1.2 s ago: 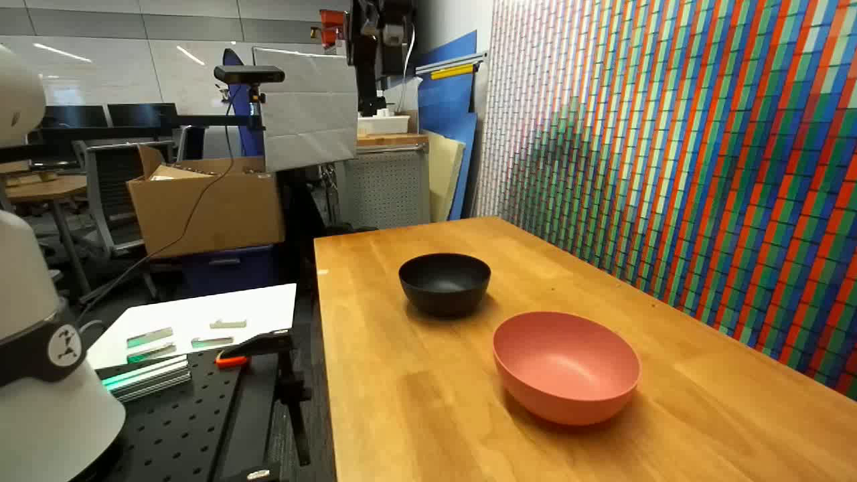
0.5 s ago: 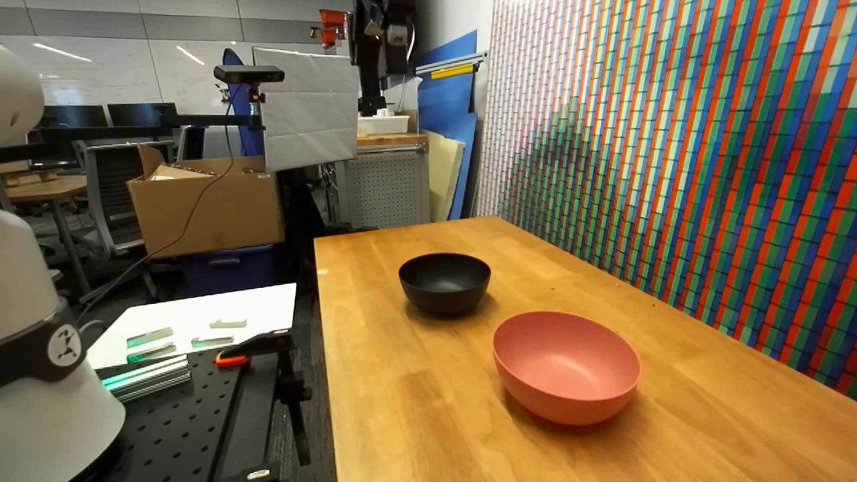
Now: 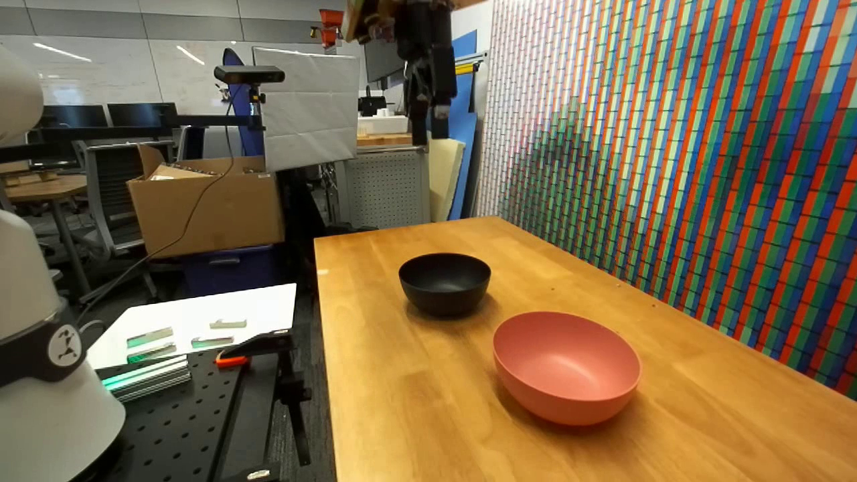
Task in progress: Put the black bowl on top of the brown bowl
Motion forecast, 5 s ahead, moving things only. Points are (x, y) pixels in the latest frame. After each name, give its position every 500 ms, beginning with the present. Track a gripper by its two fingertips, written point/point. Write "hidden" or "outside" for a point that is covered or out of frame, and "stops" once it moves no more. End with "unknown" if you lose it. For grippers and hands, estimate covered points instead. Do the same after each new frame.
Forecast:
black bowl: (445, 284) (445, 284) (445, 284) (445, 284) (452, 283) (465, 283) (480, 266) (497, 250) (517, 238) (551, 249) (562, 281)
gripper: (441, 139)/(422, 146) (461, 223)/(442, 219) (473, 271)/(454, 266) (469, 306)/(454, 302) (469, 318)/(463, 316) (478, 304)/(475, 303) (496, 270)/(494, 270) (503, 252)/(501, 252) (531, 236)/(529, 236) (562, 255)/(561, 254) (554, 292)/(554, 290)

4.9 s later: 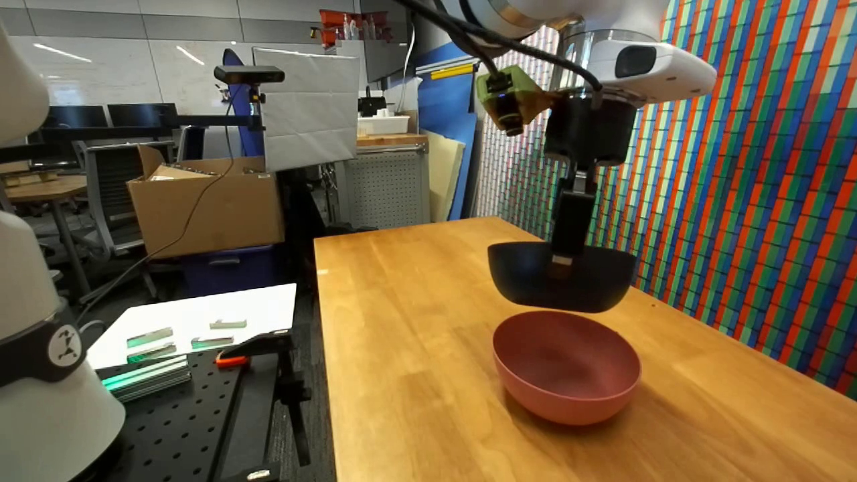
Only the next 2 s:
black bowl: (561, 276) (567, 317) (573, 357) stops
gripper: (557, 289)/(557, 287) (550, 299)/(551, 291) (553, 272)/(550, 259) (546, 172)/(525, 178) (563, 127)/(529, 135)

